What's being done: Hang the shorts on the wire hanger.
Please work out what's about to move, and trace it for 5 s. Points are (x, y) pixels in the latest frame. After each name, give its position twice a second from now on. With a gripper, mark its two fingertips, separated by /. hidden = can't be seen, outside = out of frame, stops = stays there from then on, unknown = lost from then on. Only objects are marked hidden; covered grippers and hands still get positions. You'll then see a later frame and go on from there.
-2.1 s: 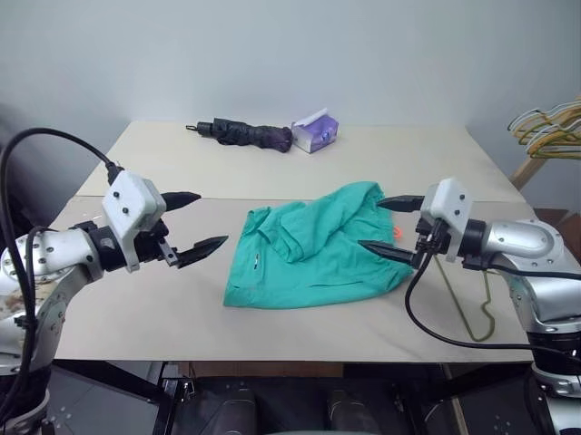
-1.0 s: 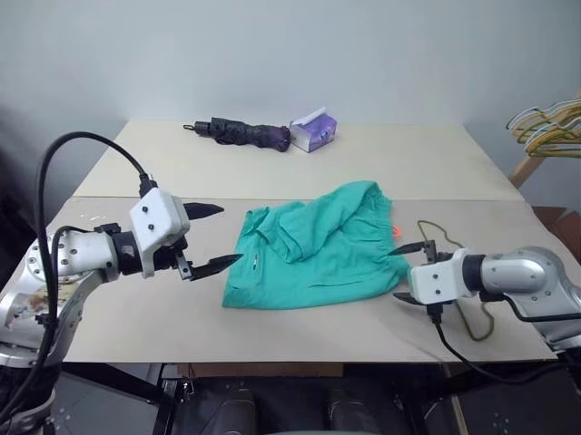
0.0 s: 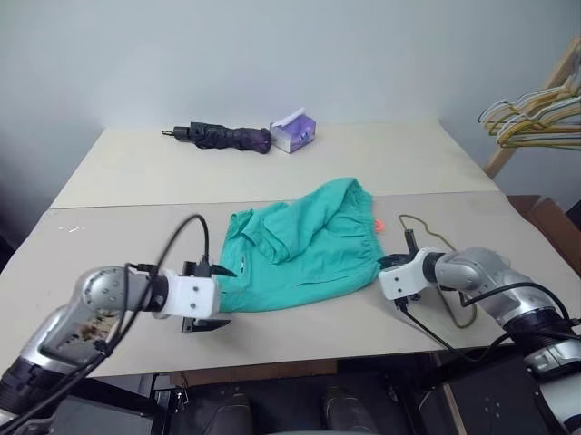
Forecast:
teal shorts: (304, 251) (302, 249) (296, 250) (288, 244) (282, 182) (285, 84) (287, 204) (273, 243) (275, 272) (277, 282) (279, 282)
olive green wire hanger: (447, 265) (444, 265) (440, 263) (439, 263) (442, 263) (448, 263) (430, 255) (430, 256) (432, 256) (436, 256) (439, 255)
left gripper: (237, 275)/(231, 321) (242, 280)/(236, 299) (229, 280)/(228, 286) (219, 240)/(219, 245) (212, 132)/(213, 138) (192, 50)/(194, 55) (218, 231)/(218, 236) (200, 313)/(199, 319) (204, 317)/(199, 343) (221, 252)/(218, 304) (254, 217)/(263, 266)
right gripper: (377, 260)/(380, 270) (373, 261)/(376, 268) (367, 265)/(369, 272) (361, 240)/(363, 246) (361, 144)/(362, 150) (384, 56)/(385, 62) (374, 191)/(375, 197) (357, 258)/(359, 265) (378, 279)/(381, 299) (409, 272)/(418, 303) (439, 277)/(451, 291)

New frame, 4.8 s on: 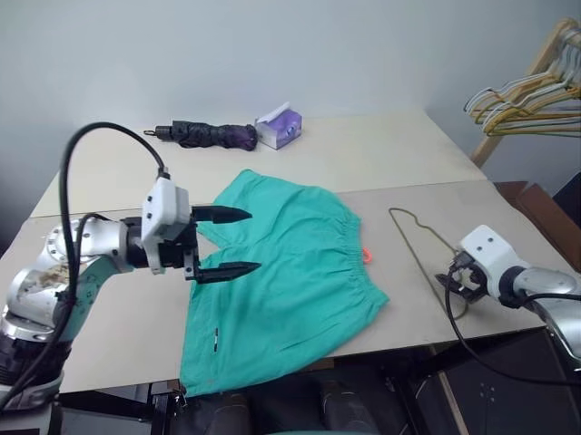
teal shorts: (279, 282) (279, 282) (277, 282) (274, 281) (273, 279) (272, 279) (263, 284) (248, 291) (238, 295) (233, 297) (244, 291)
olive green wire hanger: (438, 256) (440, 254) (437, 254) (434, 251) (432, 247) (453, 210) (404, 183) (346, 181) (330, 183) (314, 182) (308, 203)
left gripper: (252, 216)/(261, 265) (257, 218)/(266, 267) (256, 212)/(266, 261) (255, 208)/(266, 256) (258, 211)/(268, 258) (256, 192)/(267, 240) (258, 162)/(270, 205) (268, 177)/(276, 207) (274, 211)/(277, 223) (268, 223)/(269, 229) (255, 228)/(255, 233)
right gripper: (435, 275)/(451, 293) (446, 279)/(451, 287) (454, 272)/(456, 279) (455, 265)/(457, 271) (451, 276)/(453, 282) (463, 263)/(465, 269) (439, 213)/(440, 219) (400, 183)/(400, 188) (386, 179)/(386, 184) (373, 177)/(373, 197) (378, 196)/(375, 238)

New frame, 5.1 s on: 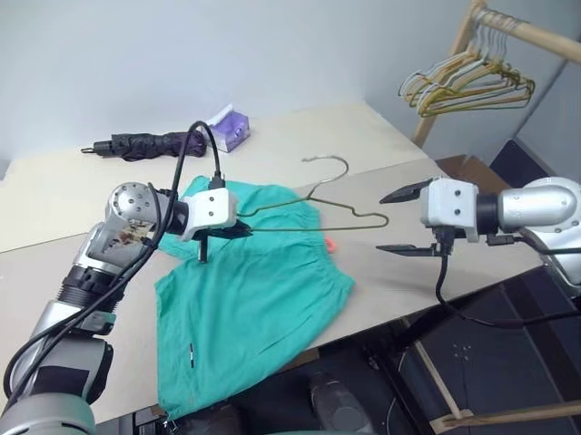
teal shorts: (247, 290) (261, 285) (263, 285) (272, 280) (295, 274) stops
olive green wire hanger: (308, 208) (310, 215) (318, 213) (366, 218) (430, 239) (465, 263) (453, 257) (428, 247) (406, 242) (397, 242) (385, 231)
left gripper: (252, 229)/(252, 235) (255, 235)/(255, 240) (245, 226)/(247, 239) (219, 208)/(228, 254) (226, 222)/(233, 274) (229, 225)/(236, 278) (229, 224)/(235, 275) (229, 222)/(235, 273) (228, 223)/(233, 275) (227, 220)/(233, 271) (230, 217)/(235, 267)
right gripper: (379, 201)/(376, 247) (363, 217)/(358, 242) (361, 241)/(360, 246) (393, 266)/(393, 271) (437, 298)/(437, 302) (465, 322)/(465, 326) (455, 318)/(455, 321) (431, 303)/(431, 306) (414, 296)/(415, 299) (413, 299)/(413, 302) (398, 285)/(399, 288)

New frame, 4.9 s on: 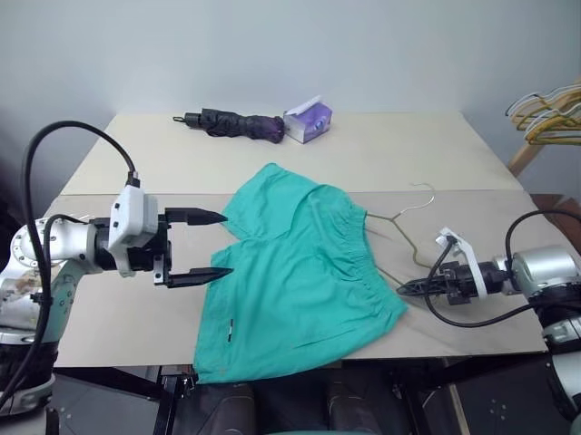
teal shorts: (294, 273) (296, 271) (280, 272) (263, 282) (251, 289) (251, 290) (251, 291) (244, 295) (242, 295) (244, 295) (255, 295)
olive green wire hanger: (383, 236) (390, 215) (333, 199) (310, 202) (295, 203) (291, 203) (283, 202) (280, 197) (276, 191) (271, 191) (265, 221)
left gripper: (228, 218)/(233, 269) (239, 209)/(242, 259) (250, 151)/(254, 203) (246, 179)/(249, 230) (246, 216)/(247, 238) (243, 224)/(243, 230) (235, 232)/(235, 237) (233, 231)/(233, 236) (233, 227)/(233, 233) (237, 229)/(237, 233) (226, 239)/(226, 243)
right gripper: (396, 289)/(397, 293) (409, 267)/(409, 271) (385, 232)/(384, 236) (370, 234)/(368, 238) (359, 238)/(357, 242) (356, 231)/(355, 239) (408, 196)/(388, 226) (383, 238)/(362, 265) (339, 254)/(318, 273) (327, 260)/(321, 266) (339, 254)/(338, 257)

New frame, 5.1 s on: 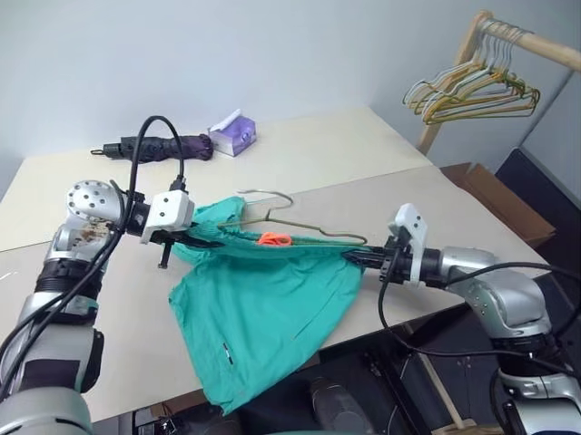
teal shorts: (258, 295) (263, 292) (269, 292) (262, 295) (248, 296) (250, 293) (251, 293) stops
olive green wire hanger: (263, 228) (251, 223) (249, 234) (244, 234) (232, 228) (238, 221) (238, 224) (236, 223) (233, 227) (228, 231) (224, 236)
left gripper: (223, 241)/(223, 246) (208, 237)/(208, 241) (200, 237)/(199, 242) (194, 237)/(193, 241) (192, 241)/(191, 246) (199, 239)/(198, 244) (199, 242)/(198, 247) (197, 242)/(197, 247) (194, 244)/(194, 249) (190, 247)/(189, 252) (186, 250)/(185, 255)
right gripper: (342, 252)/(341, 256) (336, 249)/(334, 253) (339, 260)/(337, 265) (359, 257)/(353, 273) (367, 248)/(356, 274) (335, 241)/(324, 255) (330, 249)/(327, 255) (342, 247)/(331, 263) (341, 248)/(332, 263) (341, 252)/(336, 261) (341, 256)/(340, 259)

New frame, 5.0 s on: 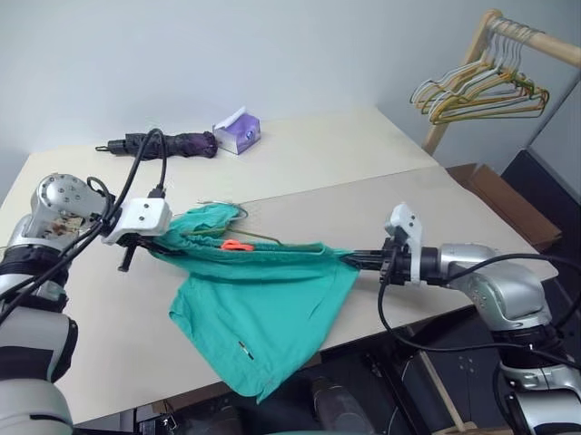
teal shorts: (254, 295) (255, 296) (257, 295) (264, 289) (280, 280) (296, 270) (298, 269) (296, 270) (320, 284) (372, 269) (434, 240)
olive green wire hanger: (224, 236) (227, 245) (231, 245) (239, 237) (254, 226) (269, 215) (271, 214) (275, 208) (333, 219) (435, 204) (524, 181)
left gripper: (186, 250)/(185, 255) (188, 260)/(187, 264) (191, 261)/(190, 266) (199, 254)/(198, 258) (214, 243)/(213, 248) (229, 233)/(229, 237) (232, 235)/(232, 239) (239, 237)/(239, 242) (233, 169)/(242, 208) (263, 119)/(284, 154) (292, 91)/(311, 127)
right gripper: (341, 256)/(340, 259) (341, 256)/(340, 260) (341, 253)/(339, 257) (340, 241)/(338, 249) (336, 210)/(331, 236) (331, 179)/(323, 222) (329, 208)/(323, 227) (325, 227)/(323, 231) (365, 256)/(364, 260) (436, 250)/(436, 255) (500, 223)/(500, 229)

